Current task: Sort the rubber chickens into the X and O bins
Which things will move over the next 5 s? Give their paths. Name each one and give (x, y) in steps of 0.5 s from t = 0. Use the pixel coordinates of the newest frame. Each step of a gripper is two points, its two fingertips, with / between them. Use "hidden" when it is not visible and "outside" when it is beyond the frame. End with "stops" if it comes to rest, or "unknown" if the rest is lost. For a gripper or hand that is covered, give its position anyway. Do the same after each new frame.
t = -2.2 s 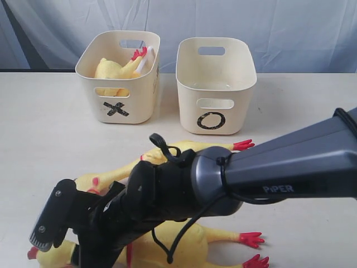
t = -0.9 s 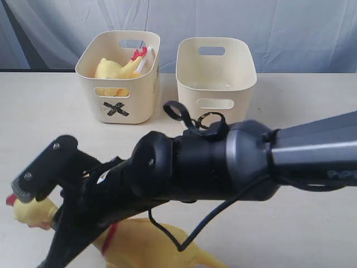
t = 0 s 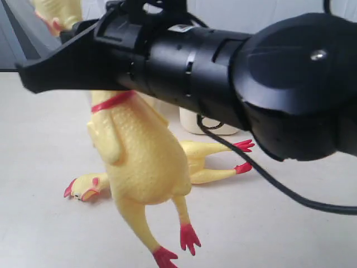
yellow rubber chicken with red collar: (137, 145) (218, 87) (282, 38) (268, 24) (254, 11) (230, 28) (220, 49) (218, 61) (217, 68) (214, 71) (211, 72)
robot's right gripper: (59, 38)/(74, 34) outside outside outside outside outside outside outside (223, 17)/(228, 19) (218, 12)/(235, 19) outside/(236, 2)

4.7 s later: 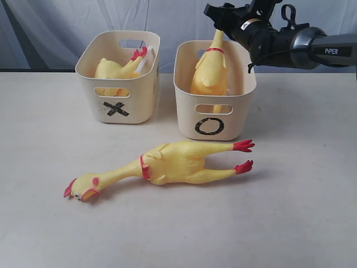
yellow rubber chicken with red bow tie: (165, 166) (165, 166) (165, 166) (165, 166) (165, 166) (165, 166) (165, 166) (165, 166) (165, 166) (164, 165) (153, 158)
robot's right gripper: (217, 12)/(235, 19) outside (189, 8)/(189, 8) (145, 54)/(145, 54) (122, 100)/(122, 100) (113, 141)/(113, 141) (116, 175)/(121, 149) (121, 181)/(119, 155) (124, 181)/(120, 156) (125, 176)/(123, 163) (117, 168)/(116, 156)

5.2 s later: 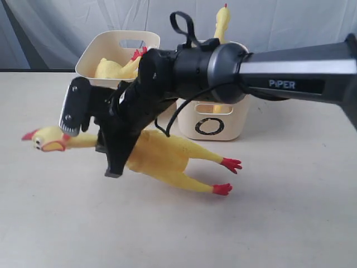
yellow rubber chicken with red bow tie: (145, 155) (134, 105) (173, 77) (243, 44) (252, 18) (247, 24) (246, 23) (223, 36) (220, 54) (225, 69) (225, 70)
robot's right gripper: (99, 150)/(101, 138) (93, 71)/(103, 63) (117, 31)/(128, 27) outside outside outside outside outside outside (213, 21)/(223, 17) (213, 26)/(223, 22)

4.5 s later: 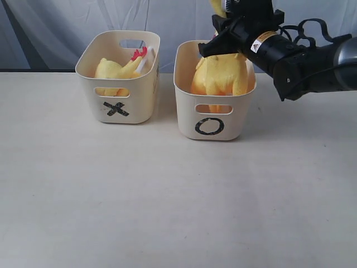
yellow rubber chicken with red bow tie: (225, 69) (225, 70) (225, 70) (234, 69) stops
robot's right gripper: (213, 21)/(223, 17) (213, 26)/(223, 22) (205, 29)/(232, 18) outside (223, 3)/outside (226, 0)/outside (223, 18)/(254, 11) (226, 16)/(257, 9) (235, 28)/(253, 24) (253, 55)/(253, 55) (295, 104)/(295, 104)

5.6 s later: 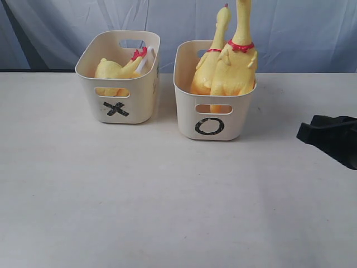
robot's right gripper: (315, 120)/(315, 120) (322, 111)/(322, 111) outside outside outside outside outside outside outside outside outside

